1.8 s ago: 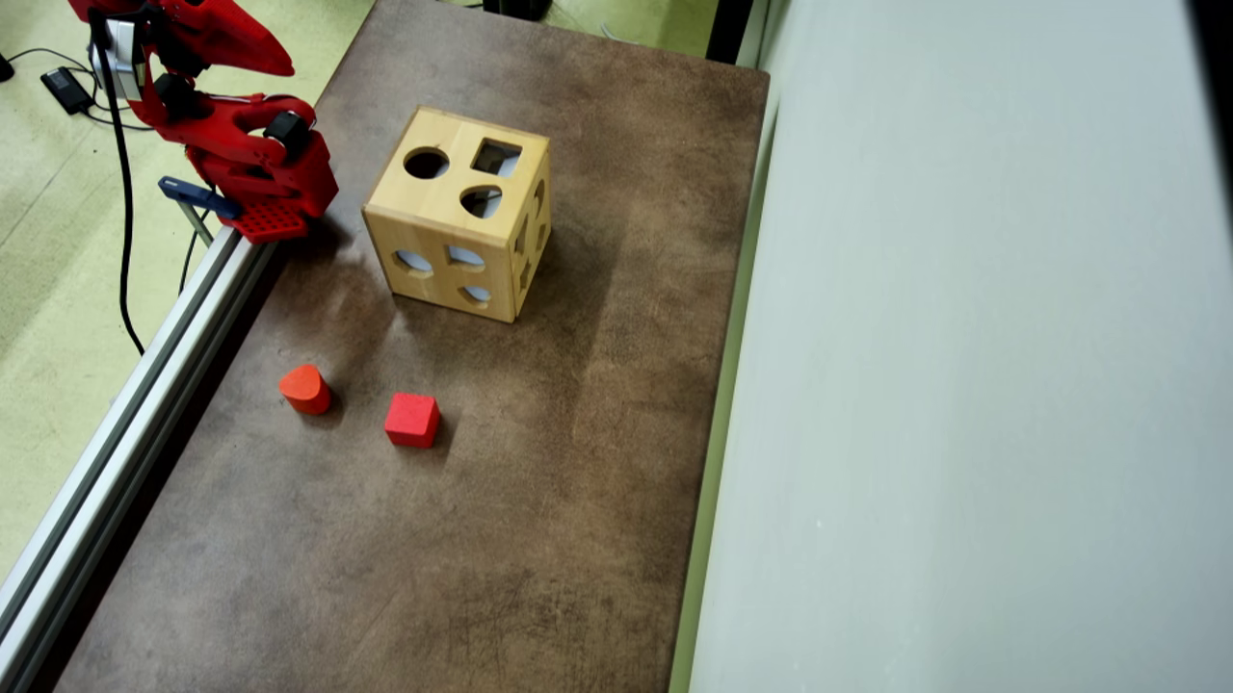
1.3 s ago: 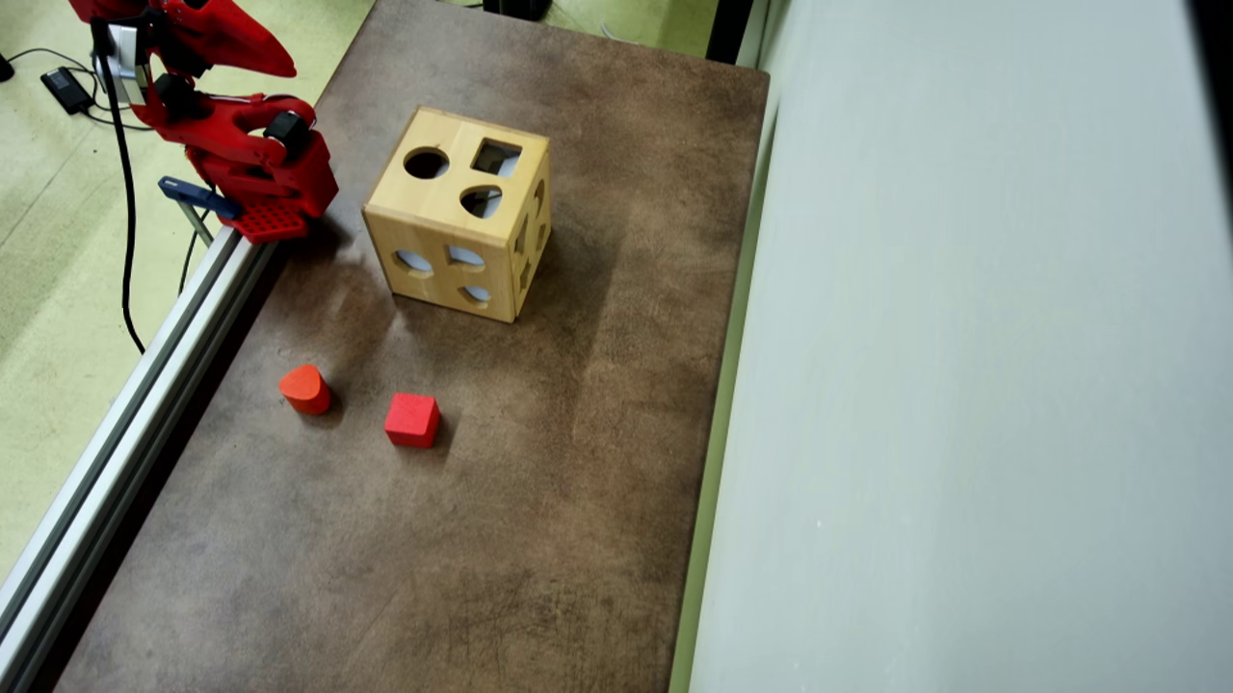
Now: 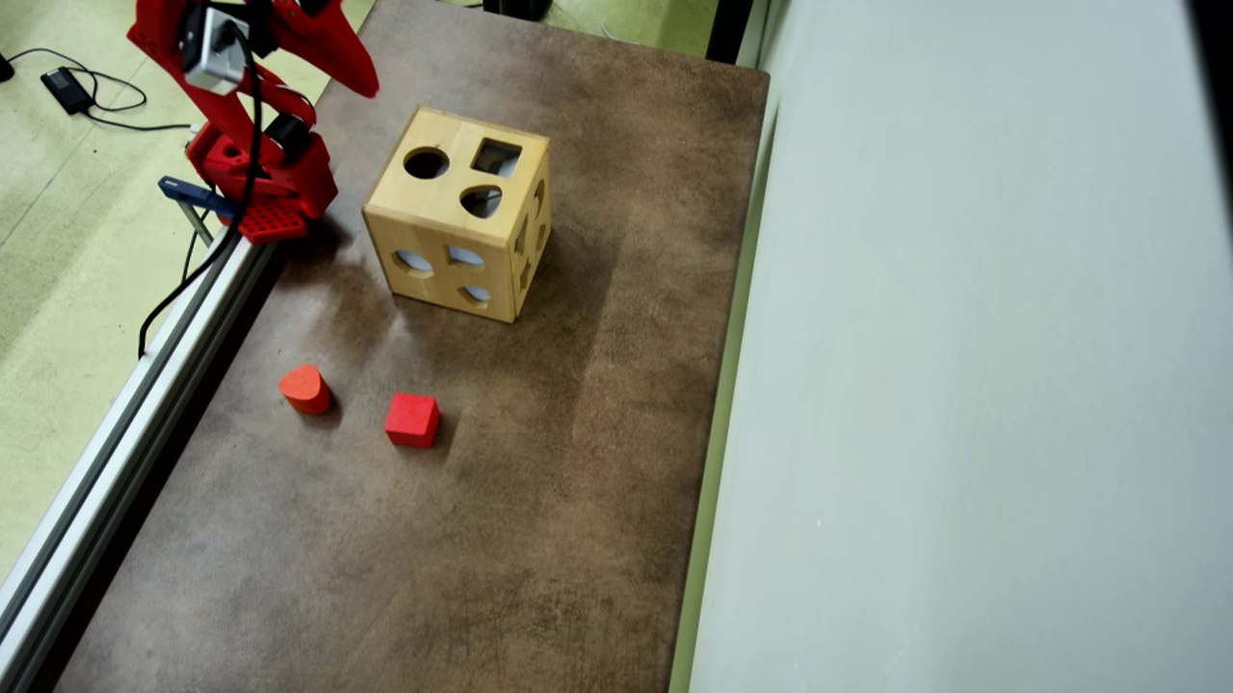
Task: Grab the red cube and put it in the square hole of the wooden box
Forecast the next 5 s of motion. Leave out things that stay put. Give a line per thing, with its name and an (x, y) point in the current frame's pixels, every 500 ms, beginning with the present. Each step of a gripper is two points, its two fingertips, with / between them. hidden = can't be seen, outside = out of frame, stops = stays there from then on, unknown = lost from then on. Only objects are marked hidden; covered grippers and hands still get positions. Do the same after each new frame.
gripper: (385, 102)/(384, 102) (374, 279)/(373, 278) (394, 352)/(392, 352) (412, 387)/(409, 386) (389, 382)/(341, 371) (384, 388)/(330, 374) (392, 385)/(339, 372) (400, 402)/(348, 388) (401, 404)/(349, 391) (405, 412)/(353, 400) (405, 413)/(375, 405)

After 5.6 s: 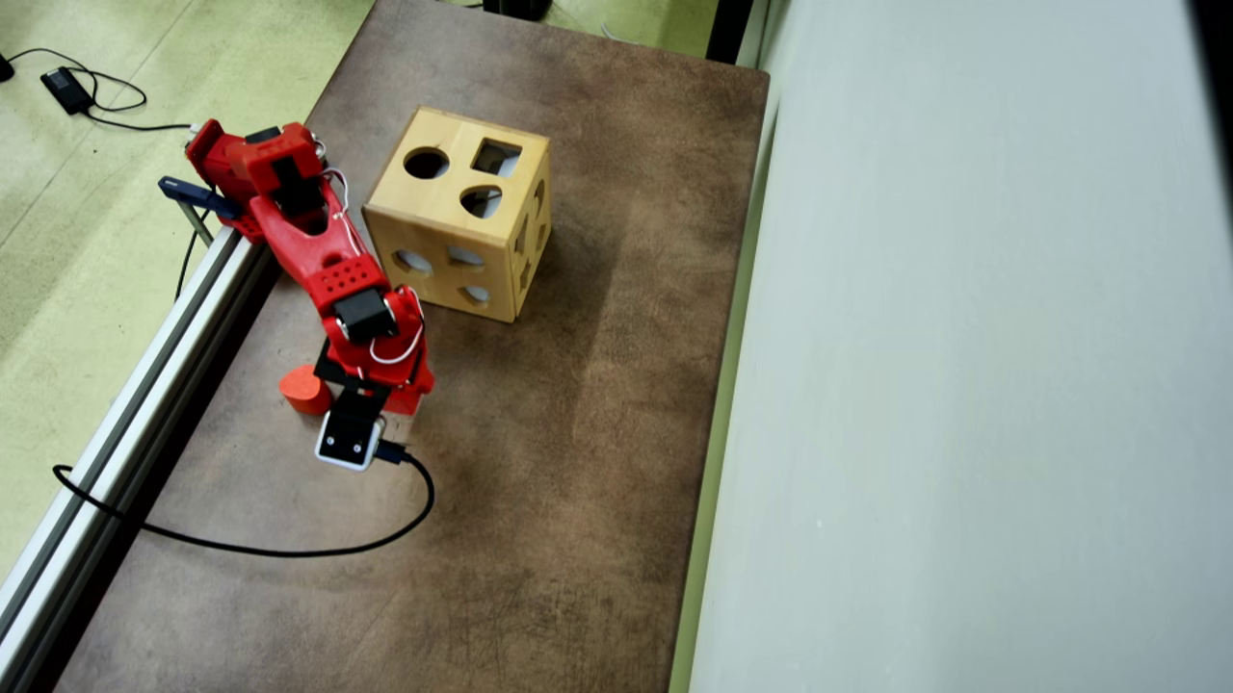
red cube: (401, 391) (439, 333) (464, 239) (468, 207) (478, 173) (495, 129) (495, 139) (495, 147) stops
gripper: (391, 380)/(364, 369) (427, 331)/(402, 317) (463, 230)/(436, 222) (439, 213)/(412, 201) (463, 170)/(436, 160) (489, 129)/(462, 123) (491, 140)/(464, 132) (484, 148)/(457, 139) (482, 150)/(457, 138) (482, 149)/(458, 136) (483, 139)/(457, 129)

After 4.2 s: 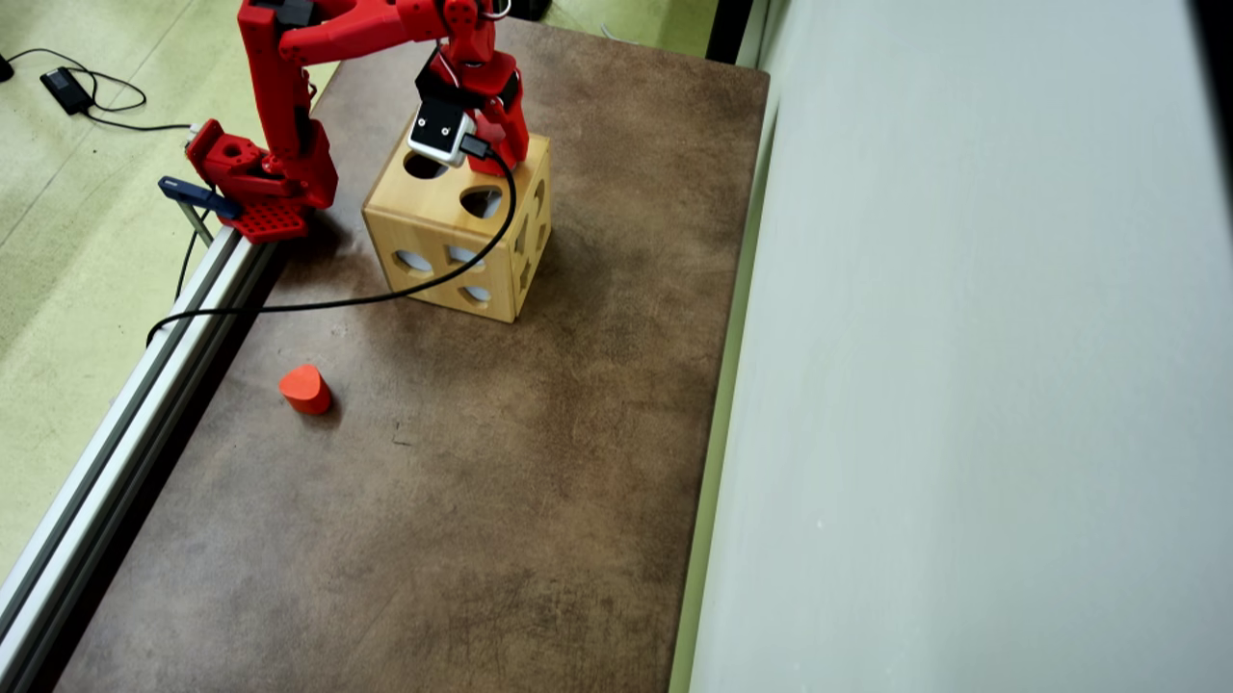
gripper: (482, 149)/(457, 137) (483, 139)/(458, 128) (483, 139)/(457, 129) (483, 139)/(457, 129) (483, 139)/(457, 129) (483, 137)/(452, 126) (478, 105)/(447, 99) (358, 63)/(345, 74) (322, 52)/(317, 71) (312, 74)/(309, 87) (309, 73)/(309, 73)

